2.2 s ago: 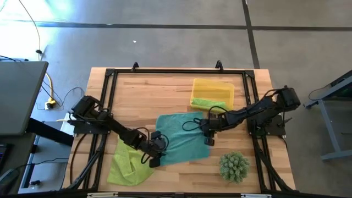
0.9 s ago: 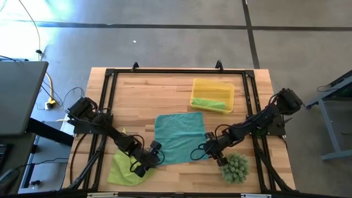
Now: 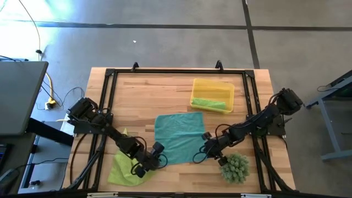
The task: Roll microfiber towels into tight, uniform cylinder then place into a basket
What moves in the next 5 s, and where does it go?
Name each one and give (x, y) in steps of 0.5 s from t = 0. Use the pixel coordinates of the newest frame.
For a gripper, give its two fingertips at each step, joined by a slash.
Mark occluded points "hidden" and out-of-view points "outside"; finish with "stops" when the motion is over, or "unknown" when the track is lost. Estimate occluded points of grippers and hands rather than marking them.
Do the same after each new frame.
robot's left gripper: (161, 162)/(157, 167) (160, 154)/(156, 160) (159, 160)/(156, 164) (159, 159)/(156, 164) (156, 155)/(154, 159) (155, 153)/(153, 158) (156, 153)/(154, 158) (156, 153)/(154, 158) (157, 154)/(155, 159) (158, 156)/(156, 161) (157, 157)/(155, 162)
robot's right gripper: (207, 158)/(204, 153) (207, 157)/(204, 153) (207, 159)/(205, 155) (202, 155)/(199, 150) (199, 149)/(197, 144) (194, 134)/(193, 129) (203, 148)/(200, 144) (205, 154)/(202, 150) stops

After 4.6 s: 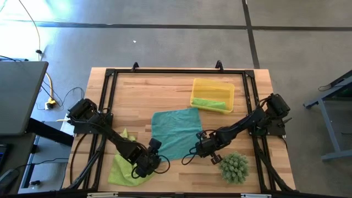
teal microfiber towel: (177, 134) (176, 135) (176, 136) (177, 135) (177, 130) (178, 127) stops
robot's left gripper: (159, 156)/(156, 161) (157, 157)/(155, 162) (157, 161)/(157, 161) (156, 140)/(156, 140) (157, 124)/(157, 124) (158, 119)/(158, 119) (158, 116)/(158, 116) (158, 115)/(158, 115) (158, 116)/(158, 116) (155, 115)/(157, 119) (156, 125)/(158, 129)
robot's right gripper: (203, 152)/(203, 152) (202, 152)/(202, 152) (202, 154)/(202, 154) (198, 134)/(198, 134) (197, 121)/(197, 121) (197, 119)/(197, 119) (198, 114)/(198, 114) (198, 113)/(198, 112) (196, 119)/(197, 115) (196, 124)/(198, 120) (197, 127)/(199, 124)

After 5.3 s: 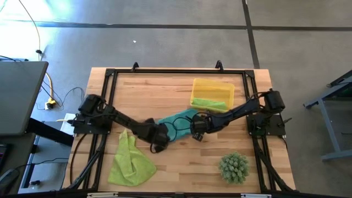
teal microfiber towel: (177, 125) (177, 131) (177, 132) (177, 134) (177, 140) (177, 140) (177, 139) (179, 139) stops
robot's left gripper: (157, 135)/(159, 138) (163, 141)/(164, 144) (160, 134)/(160, 138) (160, 141)/(161, 144) (166, 152)/(166, 154) (164, 150)/(164, 152) (164, 155)/(164, 157) (169, 160)/(169, 163) (167, 159)/(165, 164) (169, 159)/(165, 164) (168, 162)/(165, 169)
robot's right gripper: (197, 125)/(199, 121) (194, 119)/(195, 115) (194, 132)/(197, 129) (194, 127)/(196, 123) (192, 124)/(194, 119) (190, 139)/(192, 135) (187, 142)/(189, 138) (191, 144)/(192, 139) (192, 164)/(191, 159) (191, 168)/(189, 161) (190, 169)/(187, 163)

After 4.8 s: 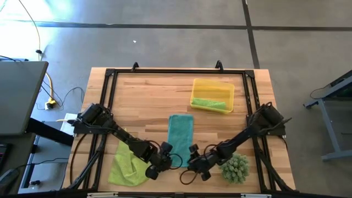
robot's left gripper: (168, 162)/(165, 168) (168, 162)/(166, 168) (167, 164)/(167, 166) (167, 170)/(167, 170) (168, 164)/(168, 165) (167, 158)/(167, 159) (168, 157)/(168, 157) (167, 157)/(168, 158) (166, 157)/(167, 162) (171, 161)/(171, 167) (168, 159)/(168, 164)
robot's right gripper: (189, 169)/(187, 163) (190, 169)/(188, 163) (189, 165)/(189, 164) (189, 168)/(189, 168) (189, 161)/(189, 161) (190, 158)/(190, 157) (187, 164)/(187, 160) (187, 162)/(187, 157) stops

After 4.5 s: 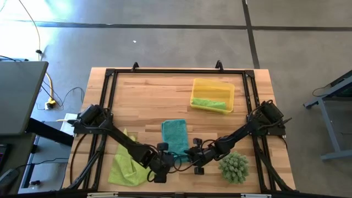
robot's left gripper: (171, 161)/(171, 167) (168, 159)/(168, 164) (167, 159)/(167, 164) (166, 161)/(166, 166) (165, 162)/(166, 166) (166, 165)/(167, 169) (167, 166)/(167, 170) (167, 168)/(167, 169) (163, 155)/(163, 156) (165, 161)/(165, 161) (163, 154)/(163, 154)
robot's right gripper: (187, 161)/(187, 156) (188, 161)/(187, 156) (188, 162)/(188, 157) (190, 168)/(189, 163) (187, 167)/(186, 163) (188, 165)/(186, 157) (188, 158)/(188, 157) (188, 162)/(188, 162) (183, 151)/(183, 151) (186, 156)/(186, 156) (183, 145)/(183, 145)

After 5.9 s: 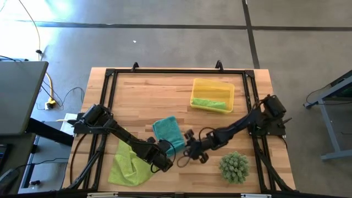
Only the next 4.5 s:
teal microfiber towel: (169, 136) (169, 137) (168, 137) (169, 138) (169, 139) (171, 141) (173, 144) (174, 145) (173, 144) (172, 142)
robot's left gripper: (163, 154)/(163, 154) (164, 155)/(164, 155) (165, 155)/(166, 157) (165, 155)/(166, 160) (169, 155)/(169, 162) (166, 151)/(167, 158) stops
robot's right gripper: (187, 151)/(184, 146) (184, 150)/(180, 144) (185, 149)/(184, 146) (185, 147)/(185, 146) (185, 147)/(185, 146) (185, 147)/(184, 147) (185, 156)/(185, 156) (185, 156)/(185, 156) (186, 152)/(186, 149) (188, 156)/(186, 152)

